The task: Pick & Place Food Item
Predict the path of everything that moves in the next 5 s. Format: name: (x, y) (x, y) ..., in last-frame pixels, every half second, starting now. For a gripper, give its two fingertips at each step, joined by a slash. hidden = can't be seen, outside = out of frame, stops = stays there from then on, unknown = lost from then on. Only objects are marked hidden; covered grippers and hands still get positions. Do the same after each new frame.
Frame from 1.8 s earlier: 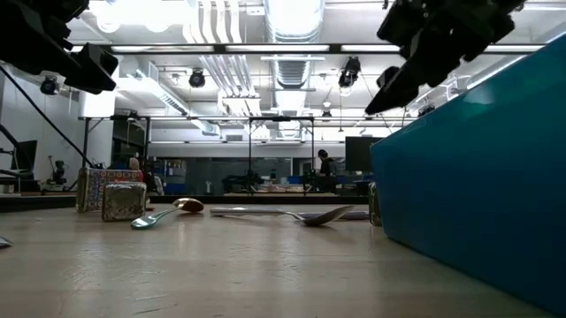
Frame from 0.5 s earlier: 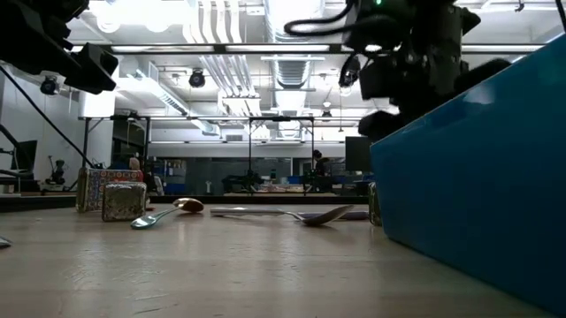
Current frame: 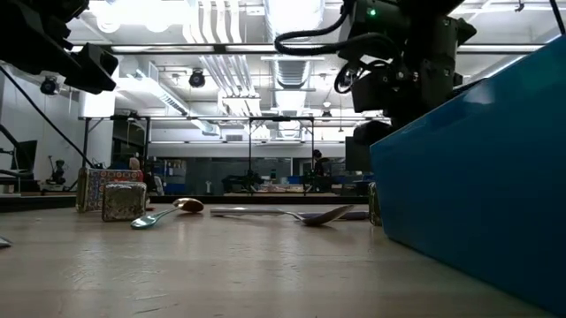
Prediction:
glass jar of green herbs: (400, 204) (397, 204) (395, 204) (385, 179) (378, 74) (454, 57) (515, 42) hidden hidden hidden hidden
robot's right gripper: (438, 204)/(392, 203) (437, 211)/(408, 210) (437, 211)/(407, 210) (421, 188)/(393, 188) (395, 81)/(375, 97) (476, 10)/(444, 54) outside/(559, 109) outside outside outside outside/(559, 208)

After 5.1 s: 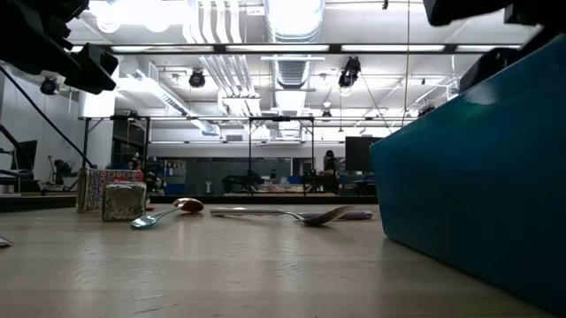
robot's left gripper: (114, 86)/(78, 71) (114, 86)/(78, 71) (114, 86)/(78, 71) (114, 86)/(78, 71) (114, 86)/(78, 71) (114, 86)/(78, 71) (114, 86)/(78, 71) (114, 86)/(78, 71) (126, 83)/(98, 68) (147, 68)/(146, 34) (134, 88)/(155, 58)
robot's right gripper: outside/(556, 196) outside/(525, 70) outside/(375, 4) (285, 0)/(275, 27) (261, 45)/(259, 59) (289, 78)/(289, 87) (290, 70)/(290, 79) stops

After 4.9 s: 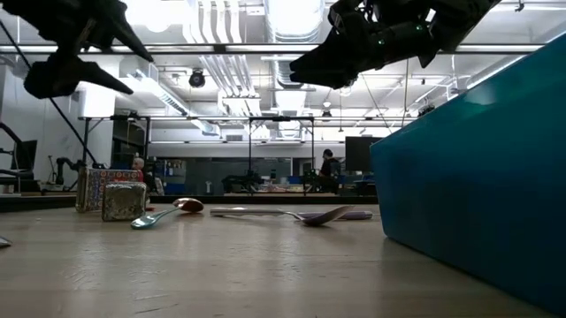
square glass spice jar: (125, 201) (125, 201) (125, 201) (125, 201) (125, 201) (126, 201) (128, 201) (134, 200) (155, 186) (193, 153) (283, 108)
robot's left gripper: (134, 91)/(152, 60) (136, 103)/(163, 77) (111, 148)/(150, 130) (107, 164)/(149, 152) (103, 184)/(148, 176) (105, 202)/(150, 195) (103, 221)/(148, 215) (121, 219)/(155, 212) (144, 205)/(174, 195) (185, 170)/(209, 150) (235, 78)/(247, 43)

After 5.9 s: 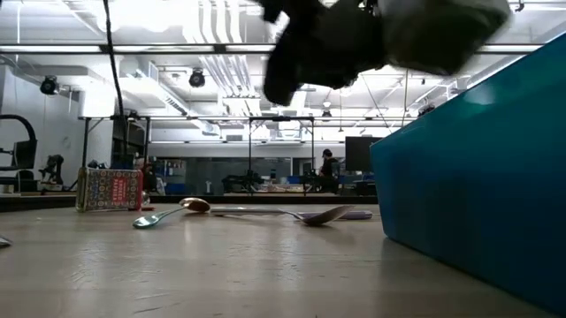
square glass spice jar: (445, 26) hidden (547, 40) (552, 44) (557, 49) hidden hidden hidden hidden hidden hidden
robot's left gripper: (441, 40)/outside (530, 95)/outside outside outside outside outside outside outside outside outside (374, 54)/outside

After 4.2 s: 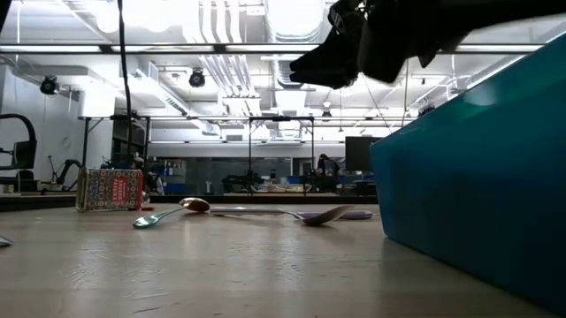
red patterned paprika tin: (110, 190) (110, 190) (110, 190) (110, 190) (110, 190) (110, 190) (110, 190) (110, 190) (110, 190) (118, 189) (126, 190)
robot's left gripper: outside (453, 21)/outside (318, 84)/(363, 48) (244, 112)/(269, 106) (216, 113)/(245, 104) (178, 115)/(203, 118) (137, 104)/(162, 110) (99, 143)/(123, 147) (104, 165)/(123, 170) (103, 185)/(123, 187) (112, 184)/(133, 184)

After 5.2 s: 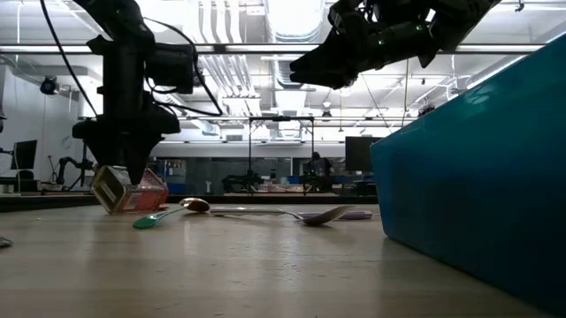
red patterned paprika tin: (129, 190) (134, 193) (137, 196) stops
robot's left gripper: (113, 184)/(134, 184) (123, 178)/(144, 177) (126, 176)/(148, 174) (129, 174)/(151, 171) (131, 174)/(154, 170) (130, 175)/(162, 169) (127, 178)/(158, 175) (121, 195)/(153, 192) (116, 203)/(148, 200) (120, 202)/(143, 200) (120, 203)/(143, 200)

